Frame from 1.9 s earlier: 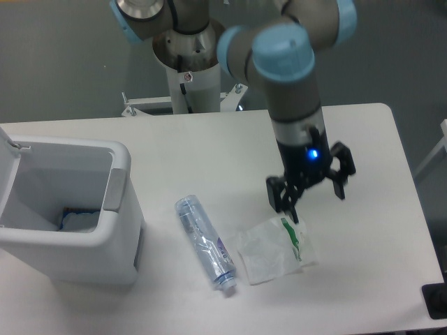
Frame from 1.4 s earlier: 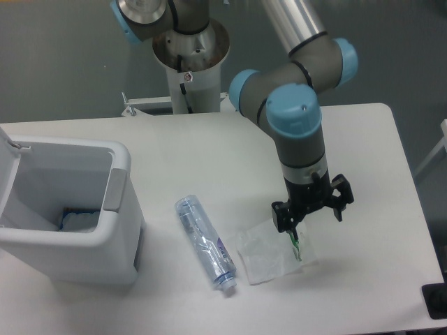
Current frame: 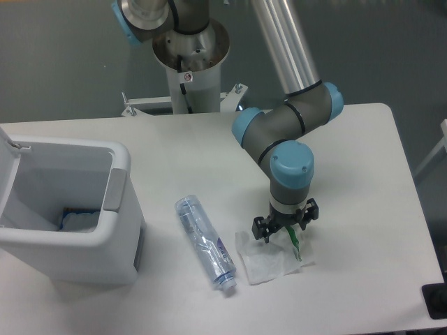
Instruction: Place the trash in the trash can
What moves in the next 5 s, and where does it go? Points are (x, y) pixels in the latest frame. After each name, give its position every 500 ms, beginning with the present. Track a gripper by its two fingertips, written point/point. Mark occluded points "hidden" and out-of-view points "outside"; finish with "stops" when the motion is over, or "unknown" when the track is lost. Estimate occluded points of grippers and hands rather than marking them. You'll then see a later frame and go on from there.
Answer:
clear plastic bag with green stripe: (275, 251) (274, 251) (273, 251) (275, 249) (285, 248) (270, 225) (191, 177) (104, 178) (62, 184) (56, 192) (53, 193)
gripper: (302, 227)/(268, 239) (301, 228)/(267, 240) (294, 233)/(274, 239) (291, 234)/(279, 238) (293, 235)/(293, 235) (287, 227)/(287, 227) (206, 176)/(206, 176) (96, 177)/(96, 177) (75, 198)/(75, 198) (66, 198)/(66, 198) (63, 197)/(62, 196)

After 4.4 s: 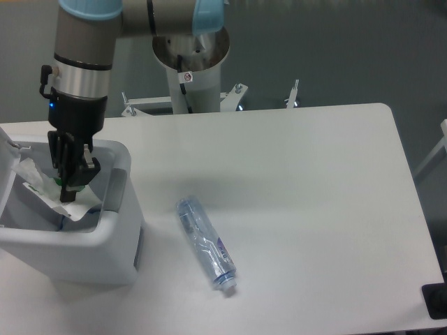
clear plastic bag with green stripe: (57, 192) (52, 192) (60, 201) (70, 218) stops
gripper: (67, 198)/(67, 198) (63, 197)/(63, 197) (72, 203)/(54, 180) (82, 189)/(55, 167) (217, 180)/(157, 173) (262, 233)/(216, 239) (262, 245)/(225, 257) (251, 261)/(215, 271) (247, 262)/(211, 272) (241, 264)/(204, 274) (237, 266)/(207, 274)

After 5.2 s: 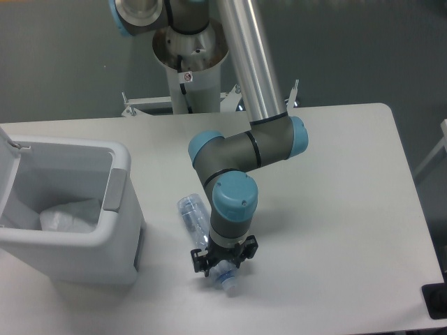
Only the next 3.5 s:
clear plastic bottle: (208, 243) (212, 241) (221, 237) (254, 231) (234, 200) (139, 184) (117, 186) (96, 188)
gripper: (236, 266)/(207, 274) (236, 265)/(210, 272) (239, 264)/(212, 271) (304, 255)/(267, 266) (281, 204)/(231, 214) (144, 201)/(86, 204) (71, 224)/(17, 221) (69, 233)/(9, 229)

